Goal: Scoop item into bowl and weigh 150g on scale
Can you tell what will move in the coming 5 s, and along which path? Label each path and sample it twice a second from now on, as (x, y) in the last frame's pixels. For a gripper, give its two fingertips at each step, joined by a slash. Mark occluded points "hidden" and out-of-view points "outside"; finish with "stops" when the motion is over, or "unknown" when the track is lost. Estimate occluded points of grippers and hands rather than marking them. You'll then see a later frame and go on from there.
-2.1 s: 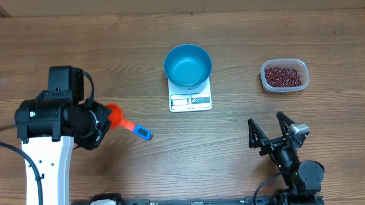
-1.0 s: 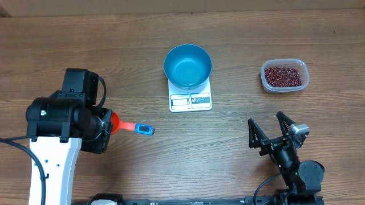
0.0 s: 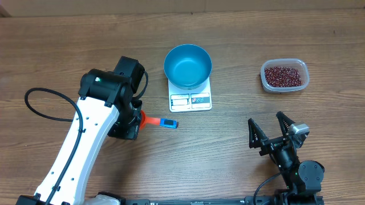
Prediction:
robot's right gripper: (251, 120)/(277, 113) (251, 120)/(277, 113) (251, 120)/(277, 113) (251, 120)/(277, 113) (251, 120)/(277, 113) (251, 120)/(277, 113) (250, 121)/(275, 113) (235, 137)/(252, 120) (239, 124)/(258, 114) (228, 105)/(238, 108) (222, 104)/(226, 113)

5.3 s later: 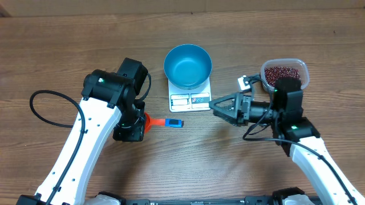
orange scoop with blue handle: (156, 122) (163, 115) (169, 117) (172, 118) (176, 117) (179, 117) (181, 115) (184, 114) (185, 112) stops
robot's left gripper: (139, 134)/(139, 134) (147, 127)/(147, 127) (154, 130)/(154, 130) (156, 130)/(156, 130) (163, 131)/(163, 131) (165, 129)/(165, 129) (166, 129)/(166, 128) (170, 128)/(170, 128) (172, 125)/(172, 125) stops
robot's right gripper: (208, 106)/(212, 112) (197, 111)/(202, 117) (180, 117)/(188, 118) (180, 116)/(189, 116) (180, 114)/(189, 115) (181, 109)/(190, 114) (183, 108)/(190, 113) (185, 107)/(189, 111) (186, 107)/(190, 111) stops

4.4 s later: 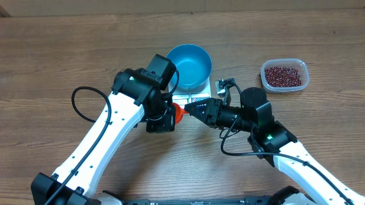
orange scoop with blue handle: (185, 112) (186, 110) (186, 110) (186, 110) (187, 111) (192, 114) (202, 117) (213, 120) (228, 121) (244, 121) (252, 122)
robot's left gripper: (172, 124)/(172, 124) (173, 123)/(173, 123) (173, 123)/(173, 123) (173, 123)/(173, 123) (172, 137)/(173, 109) (171, 138)/(173, 108) (162, 136)/(175, 107) (155, 124)/(180, 106) (155, 115)/(172, 107) (159, 103)/(159, 103) (179, 108)/(179, 108)
robot's right gripper: (187, 108)/(190, 110) (188, 108)/(190, 110) (188, 109)/(189, 110) (189, 109)/(189, 109) (189, 109)/(189, 109) (193, 112)/(193, 112) (201, 115)/(201, 115) (212, 119)/(212, 119) (231, 119)/(231, 119) (239, 119)/(239, 119) (253, 120)/(253, 120)

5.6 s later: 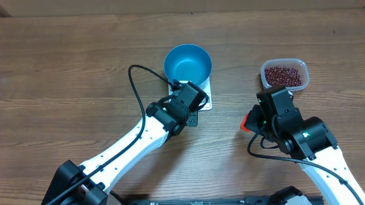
robot's left gripper: (184, 111)/(185, 111) (183, 108)/(184, 108) (192, 107)/(192, 107) (195, 109)/(195, 109) (195, 104)/(195, 104) (196, 102)/(196, 102) stops

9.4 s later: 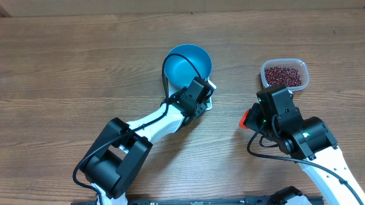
robot's left gripper: (193, 98)/(193, 98) (194, 98)/(194, 98) (194, 98)/(194, 98) (194, 99)/(194, 99) (194, 99)/(194, 99) (194, 99)/(194, 99) (195, 98)/(195, 98) (195, 98)/(195, 98) (191, 103)/(191, 103) (180, 106)/(191, 114) (164, 101)/(193, 116)

